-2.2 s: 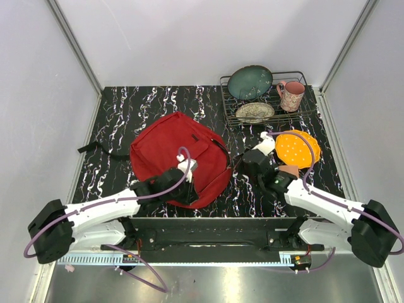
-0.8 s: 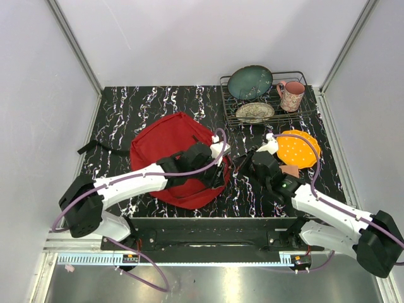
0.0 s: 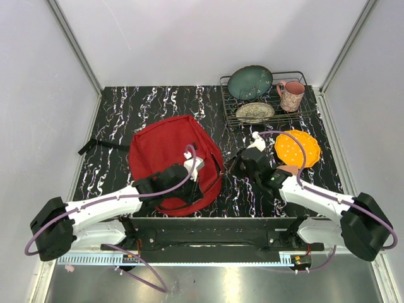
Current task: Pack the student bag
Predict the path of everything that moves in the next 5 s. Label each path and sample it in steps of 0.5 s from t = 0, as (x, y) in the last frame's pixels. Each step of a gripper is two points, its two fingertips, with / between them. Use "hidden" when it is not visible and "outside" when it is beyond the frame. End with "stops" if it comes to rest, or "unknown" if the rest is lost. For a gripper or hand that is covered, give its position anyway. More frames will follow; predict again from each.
red backpack: (175, 165) (173, 165) (173, 164) (173, 164) (174, 164) (172, 166) (170, 167) (170, 167) (185, 167) stops
left gripper: (201, 197)/(197, 201) (193, 201)/(186, 210) (211, 191)/(205, 198) (216, 187)/(212, 192) (212, 187)/(208, 191) (203, 194)/(200, 197) (198, 199)/(193, 203) (196, 200)/(192, 203) (197, 197)/(194, 201) (197, 195)/(193, 200) (200, 191)/(193, 202)
right gripper: (226, 169)/(229, 172) (216, 160)/(219, 166) (220, 163)/(223, 168) (223, 165)/(226, 170) (223, 166)/(226, 170) (215, 159)/(217, 164) (210, 152)/(213, 156) (217, 154)/(219, 158) (231, 162)/(234, 165) (231, 160)/(235, 164) (229, 158)/(236, 166)

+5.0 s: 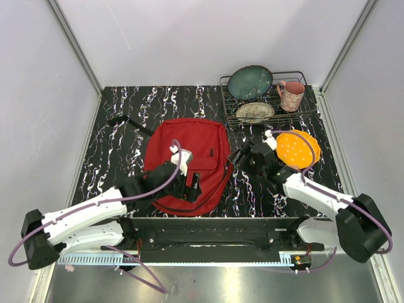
left gripper: (200, 191)/(193, 203) (204, 166)/(199, 179) (219, 150)/(214, 164) (223, 144)/(219, 157) (219, 147)/(216, 157) (216, 150)/(213, 158) (211, 153)/(209, 158) (208, 153)/(205, 157) stops
right gripper: (229, 158)/(236, 166) (228, 158)/(236, 166) (227, 163)/(235, 170) (244, 161)/(249, 173) (244, 164)/(249, 175) (244, 165)/(249, 175) (237, 163)/(245, 172) (228, 158)/(237, 168) (223, 154)/(235, 164) (217, 150)/(229, 159) (212, 151)/(222, 158)

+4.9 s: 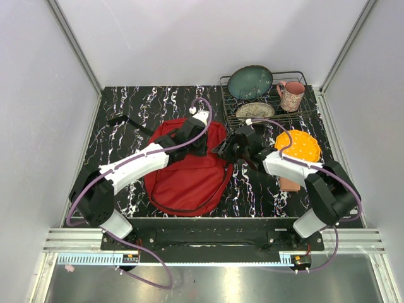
left gripper: (206, 153)/(203, 156) (205, 153)/(202, 157) (186, 158)/(183, 162) (178, 154)/(177, 161) (170, 150)/(171, 160) (163, 148)/(165, 160) (158, 151)/(159, 164) (155, 151)/(156, 164) (153, 150)/(154, 164) (155, 152)/(156, 166) (159, 153)/(159, 167)
right gripper: (212, 151)/(222, 158) (213, 153)/(221, 157) (218, 154)/(225, 158) (220, 153)/(229, 160) (221, 153)/(232, 161) (221, 149)/(236, 160) (218, 130)/(237, 145) (214, 127)/(231, 141) (208, 131)/(223, 143) (197, 148)/(209, 153) (195, 162)/(204, 163)

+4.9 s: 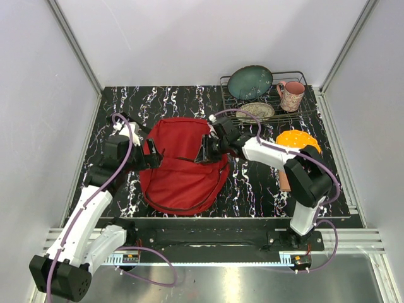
pink leather wallet: (289, 179) (289, 179) (289, 179) (289, 179) (289, 179) (289, 179) (289, 179) (289, 179) (274, 178) (264, 179) (261, 179)
left gripper: (158, 153)/(158, 167) (163, 155)/(161, 168) (185, 153)/(177, 168) (191, 155)/(180, 170) (205, 162)/(196, 177) (199, 171)/(190, 187) (186, 174)/(179, 191) (188, 175)/(181, 191) (191, 175)/(184, 191) (218, 179)/(211, 193) (245, 177)/(240, 193)
right gripper: (195, 161)/(204, 162) (196, 171)/(203, 172) (196, 168)/(203, 169) (204, 164)/(212, 166) (256, 152)/(259, 161) (281, 164)/(290, 176) (287, 166)/(295, 178) (282, 161)/(292, 172) (273, 163)/(284, 176) (272, 160)/(283, 174) (273, 163)/(283, 177)

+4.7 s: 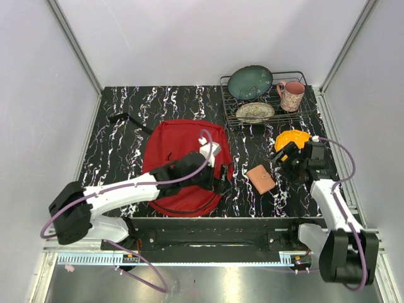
pink leather wallet: (261, 179) (261, 179) (261, 179) (261, 179) (260, 178) (259, 175) (259, 169) (261, 165) (252, 156) (235, 156) (230, 154)
left gripper: (230, 180)/(222, 194) (253, 176)/(251, 193) (259, 175)/(259, 192) (260, 173)/(260, 190) (258, 169)/(259, 186) (258, 166)/(259, 183) (257, 167)/(258, 184) (253, 166)/(245, 177) (215, 152)/(203, 167) (216, 159)/(199, 173) (221, 160)/(202, 173)
right gripper: (271, 159)/(282, 173) (273, 165)/(283, 179) (270, 167)/(280, 181) (266, 169)/(277, 182) (264, 171)/(275, 182) (265, 172)/(273, 179) (264, 169)/(272, 174) (266, 165)/(270, 167) (259, 157)/(262, 159) (242, 156)/(246, 158) (238, 154)/(241, 157)

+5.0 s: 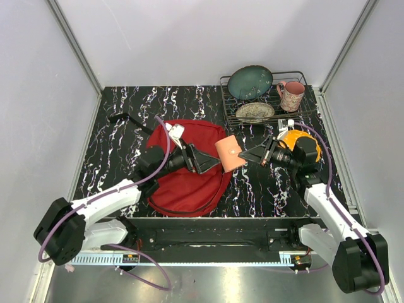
pink leather wallet: (230, 153) (225, 159) (222, 162) (207, 157) (187, 151) (191, 155) (198, 153) (210, 150) (234, 155) (243, 156) (244, 156)
left gripper: (220, 160)/(202, 173) (223, 157)/(206, 169) (221, 155)/(208, 164) (202, 148)/(195, 155) (181, 144)/(175, 152) (184, 148)/(177, 159) (191, 147)/(182, 161) (198, 145)/(188, 160) (199, 146)/(191, 164) (201, 149)/(190, 167) (202, 146)/(190, 162)
right gripper: (239, 154)/(242, 157) (233, 159)/(235, 162) (230, 161)/(233, 164) (224, 158)/(230, 164) (209, 156)/(217, 164) (198, 153)/(207, 161) (203, 149)/(209, 155) (216, 148)/(220, 151) (239, 154)/(243, 158) (247, 155)/(251, 158) (248, 155)/(252, 159)

